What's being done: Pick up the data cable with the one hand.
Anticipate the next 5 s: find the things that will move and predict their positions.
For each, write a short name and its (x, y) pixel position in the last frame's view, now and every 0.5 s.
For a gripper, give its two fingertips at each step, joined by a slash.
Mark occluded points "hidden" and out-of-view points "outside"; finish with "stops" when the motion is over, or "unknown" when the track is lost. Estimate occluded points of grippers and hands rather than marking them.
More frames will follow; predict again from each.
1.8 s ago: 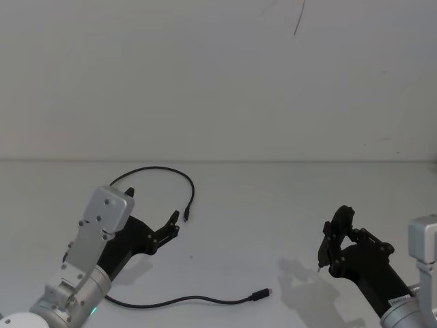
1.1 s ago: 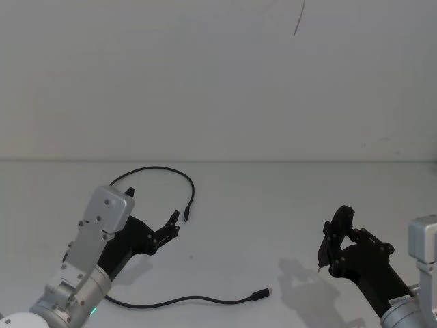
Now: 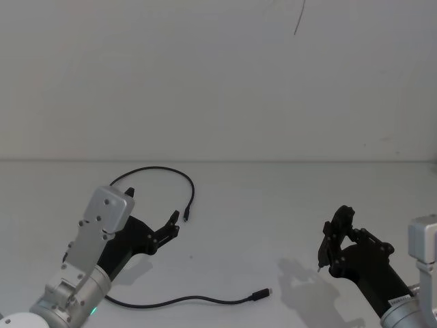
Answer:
robot's left gripper: (135, 189)/(177, 213) (138, 189)/(180, 214) (158, 198)/(196, 227) (174, 215)/(204, 249) (175, 234)/(199, 269) (177, 249)/(195, 285) (183, 260)/(198, 298) (190, 269)/(204, 308) (193, 276)/(206, 311) (196, 286)/(203, 302) (197, 292)/(198, 295)

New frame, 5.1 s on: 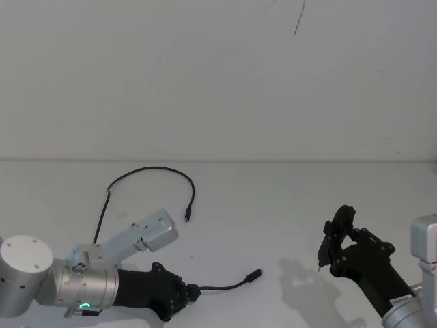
black data cable: (163, 238) (173, 229) (179, 222) stops
black test pen: (335, 236) (338, 220) (331, 206) (333, 193) (334, 189) (328, 196) (323, 194) (319, 193) (316, 193) stops
robot's left gripper: (198, 291)/(199, 294) (214, 273)/(215, 276) (221, 262)/(223, 265) (223, 259)/(225, 262) stops
robot's right gripper: (330, 226)/(342, 223) (333, 209)/(346, 206) (326, 196)/(338, 193) (328, 182)/(341, 181) (331, 179)/(343, 179) (325, 185)/(336, 186) (320, 183)/(331, 183) (315, 182)/(327, 180) (310, 183)/(321, 181) stops

